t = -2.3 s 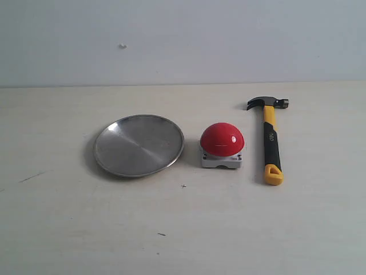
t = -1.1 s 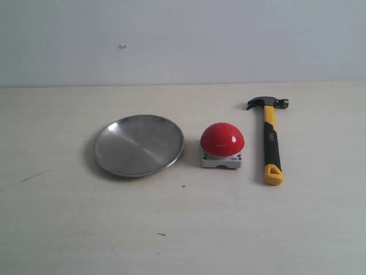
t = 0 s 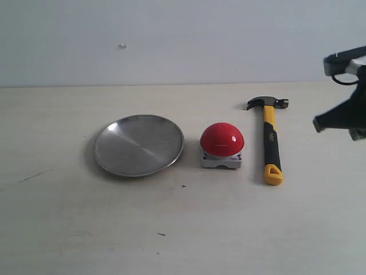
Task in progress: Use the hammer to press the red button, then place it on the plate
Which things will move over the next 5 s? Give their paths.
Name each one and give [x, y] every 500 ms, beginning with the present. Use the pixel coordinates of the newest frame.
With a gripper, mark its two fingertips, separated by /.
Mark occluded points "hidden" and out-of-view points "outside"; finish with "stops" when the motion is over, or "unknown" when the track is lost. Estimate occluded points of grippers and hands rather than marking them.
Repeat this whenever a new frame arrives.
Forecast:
robot's right gripper: [351, 134]/[356, 133] [308, 75]/[328, 73] [264, 91]/[287, 93] [259, 102]/[283, 104] [256, 112]/[278, 114] [255, 110]/[277, 112] [257, 111]/[278, 113] [257, 112]/[278, 114] [262, 115]/[275, 116] [255, 116]/[267, 117] [258, 116]/[278, 116]

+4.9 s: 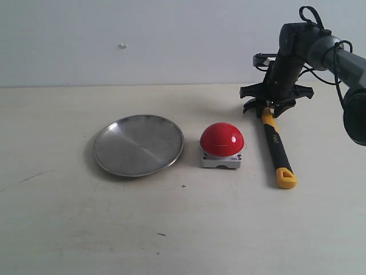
yellow and black claw hammer: [274, 140] [275, 140] [275, 140] [276, 140] [276, 140] [281, 140] [286, 141] [288, 142] stops
robot's right gripper: [258, 116]/[277, 116] [259, 117]/[279, 117] [260, 113]/[280, 113] [255, 114]/[275, 114] [256, 118]/[276, 117] [264, 119]/[276, 118] [264, 118]/[276, 117] [264, 121]/[276, 120] [263, 122]/[282, 119] [260, 122]/[280, 119] [265, 122]/[280, 120]

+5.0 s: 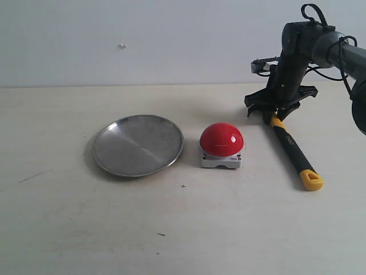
yellow and black claw hammer: [289, 142] [291, 142] [295, 135] [307, 126] [278, 128] [238, 137] [221, 143] [220, 144] [221, 142] [223, 133] [233, 128]
robot's left gripper: outside outside outside outside outside outside outside outside outside outside [60, 124]/[77, 120]
robot's right gripper: [265, 122]/[280, 120] [266, 123]/[278, 121] [270, 113]/[282, 112] [287, 99]/[299, 101] [258, 82]/[268, 90] [222, 75]/[229, 83] [203, 84]/[212, 91] [202, 84]/[211, 91] [202, 85]/[211, 91] [207, 77]/[216, 83] [222, 78]/[233, 85]

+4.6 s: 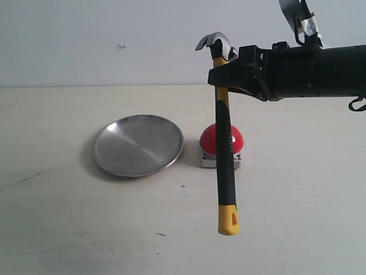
yellow and black claw hammer: [223, 132] [225, 125] [183, 109] [172, 106] [168, 105] [167, 105] [166, 104] [165, 104] [169, 107] [173, 111] [175, 112]
robot's left gripper: outside [68, 121]/[84, 117] [79, 125]/[98, 123] [135, 137]/[157, 139] [169, 137]/[192, 141] [172, 146]/[195, 150] [181, 152]/[190, 153] [181, 152]/[190, 153] [180, 154]/[190, 155] [177, 147]/[186, 147] [177, 146]/[186, 146]
robot's right gripper: [207, 77]/[216, 83] [222, 75]/[234, 82] [169, 60]/[183, 66] [157, 54]/[171, 61] [157, 54]/[171, 61] [157, 54]/[171, 61] [156, 54]/[171, 60] [156, 54]/[171, 60] [157, 61]/[180, 71] [178, 70]/[203, 78] [213, 75]/[238, 79]

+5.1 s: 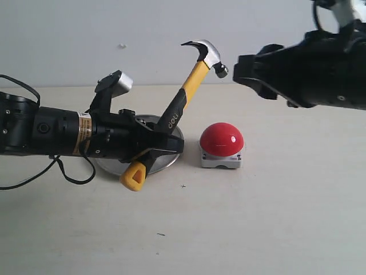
yellow and black claw hammer: [176, 112] [155, 94] [150, 91] [150, 95] [161, 118] [172, 140] [175, 134] [173, 110] [171, 86] [138, 96] [95, 111]
robot's left gripper: [176, 146]/[185, 146] [149, 130]/[161, 131] [155, 145]/[169, 148] [120, 113]/[133, 123] [97, 138]/[112, 146] [154, 165]/[168, 172] [176, 158]/[190, 164] [177, 170]/[191, 176] [174, 130]/[188, 134] [131, 125]/[145, 125] [89, 159]/[102, 160]
robot's right gripper: [233, 72]/[257, 75] outside outside outside outside outside outside outside outside outside outside

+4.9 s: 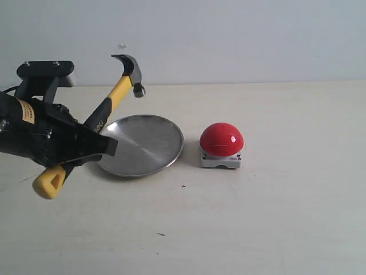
yellow and black claw hammer: [94, 123] [96, 81] [95, 112] [118, 120] [126, 124] [136, 128] [147, 132] [156, 134] stops
robot's left gripper: [91, 149]/[105, 151] [102, 120]/[110, 114] [101, 147]/[109, 141] [125, 144]/[133, 138] [129, 151]/[136, 145] [149, 153]/[157, 147] [145, 155]/[162, 143] [134, 152]/[149, 139] [126, 128]/[127, 128] [80, 89]/[80, 89] outside

